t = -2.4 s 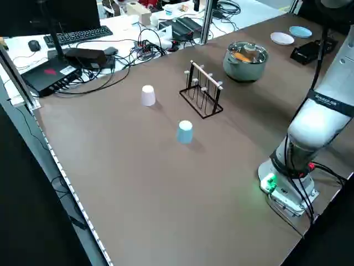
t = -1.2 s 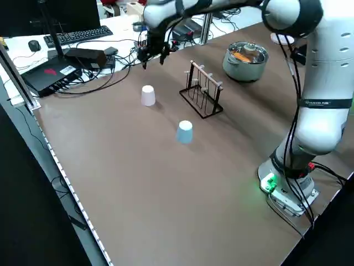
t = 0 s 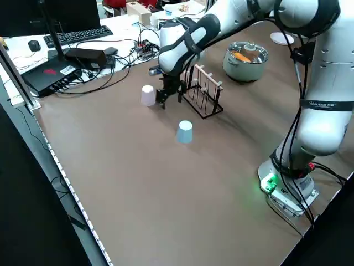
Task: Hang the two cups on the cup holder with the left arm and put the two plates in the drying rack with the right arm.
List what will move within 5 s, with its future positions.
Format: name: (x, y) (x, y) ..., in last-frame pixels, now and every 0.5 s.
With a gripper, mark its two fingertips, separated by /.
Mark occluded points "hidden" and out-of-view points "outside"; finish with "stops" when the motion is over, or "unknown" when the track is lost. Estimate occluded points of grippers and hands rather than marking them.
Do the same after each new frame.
light blue cup: (185, 132) (185, 132) (185, 132) (185, 132) (185, 132) (185, 127) (187, 105) (188, 83) (190, 68) (194, 73) (195, 78)
light blue plate: hidden hidden (300, 32) (299, 32) (299, 26) (303, 19) (312, 25) (320, 31) (326, 35) (324, 38) hidden
left black gripper: (164, 109)/(180, 103) (169, 116)/(185, 109) (174, 123)/(191, 116) (176, 130)/(193, 123) (178, 133)/(193, 127) (180, 129)/(192, 122) (182, 107)/(192, 100) (185, 85)/(193, 78) (188, 70)/(194, 63) (192, 75)/(197, 67) (193, 80)/(198, 72)

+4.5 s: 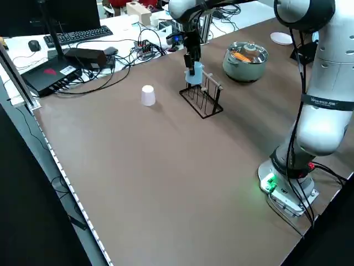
light blue cup: (195, 73) (196, 78) (195, 82) (194, 85) stops
pale lilac cup: (148, 95) (148, 95) (148, 95) (148, 95) (148, 95) (148, 95) (148, 95) (147, 96) (151, 92) (164, 79) (177, 65)
left black gripper: (192, 75)/(197, 68) (193, 81)/(198, 73) (193, 83)/(199, 76) (192, 85)/(199, 78) (183, 87)/(192, 80) (166, 89)/(177, 82) (149, 91)/(162, 84) (142, 95)/(155, 89) (145, 94)/(156, 89) (159, 81)/(168, 74) (173, 67)/(180, 60)

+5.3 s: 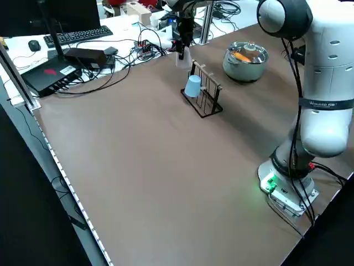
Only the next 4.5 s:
pale lilac cup: (184, 58) (185, 63) (186, 68) (186, 73) (186, 75) stops
left black gripper: (181, 59)/(187, 52) (182, 64)/(188, 57) (183, 69)/(189, 62) (183, 71)/(190, 63) (178, 57)/(190, 51) (173, 45)/(190, 40) outside outside outside outside

